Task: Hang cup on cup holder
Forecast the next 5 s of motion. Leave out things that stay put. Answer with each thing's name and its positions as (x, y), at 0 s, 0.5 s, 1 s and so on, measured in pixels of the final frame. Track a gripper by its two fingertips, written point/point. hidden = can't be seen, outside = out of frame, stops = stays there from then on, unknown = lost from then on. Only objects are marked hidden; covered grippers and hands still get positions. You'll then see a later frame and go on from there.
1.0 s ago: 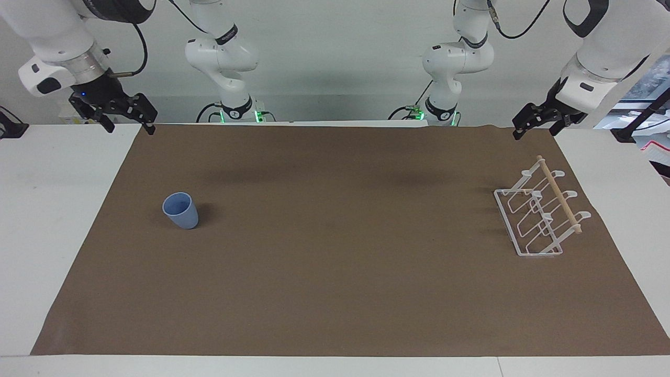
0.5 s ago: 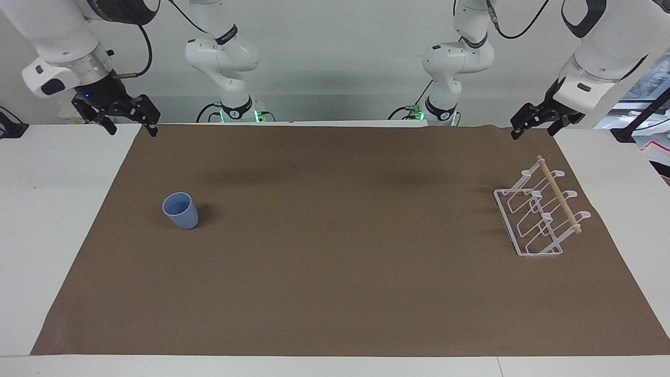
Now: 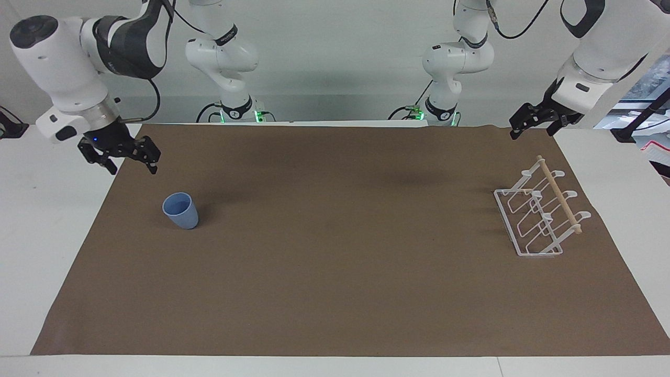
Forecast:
blue cup: (181, 210) (181, 210) (181, 210) (181, 210) (188, 208) (228, 192) (306, 173) (376, 160) (402, 155) (402, 155) (409, 158)
robot's left gripper: (515, 136)/(549, 132) (516, 136)/(549, 132) (515, 134)/(548, 130) (513, 135)/(547, 131) (513, 135)/(546, 131) (507, 136)/(536, 128) (458, 140)/(470, 121) (417, 142)/(415, 116) (404, 162)/(399, 136) (401, 178)/(396, 153) (399, 175)/(395, 153)
robot's right gripper: (117, 172)/(154, 172) (130, 199)/(162, 195) (147, 212)/(174, 208) (157, 215)/(178, 211) (169, 215)/(171, 214) (204, 200)/(206, 200) (300, 177)/(301, 176) (371, 163)/(372, 163) (389, 160)/(390, 159) stops

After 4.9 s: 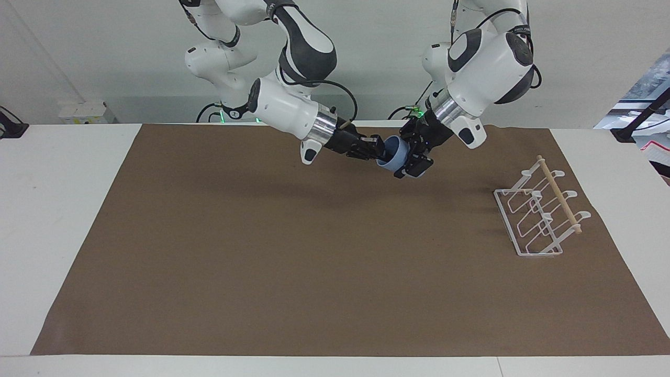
blue cup: (402, 156) (453, 169) (506, 183) (557, 192) (560, 204) (562, 205) (553, 219) (535, 227) stops
robot's left gripper: (398, 176)/(394, 154) (446, 186)/(443, 165) (506, 200)/(505, 177) (559, 211)/(561, 184) (566, 223)/(563, 197) (568, 222)/(565, 196) (571, 227)/(565, 196) (551, 207)/(552, 174) (527, 195)/(551, 172) (517, 155)/(549, 148) (520, 129)/(555, 129)
robot's right gripper: (390, 160)/(391, 160) (375, 173)/(382, 169) (253, 187)/(281, 181) (167, 148)/(201, 152) (128, 127)/(165, 131) (137, 135)/(174, 137) (127, 125)/(163, 129) stops

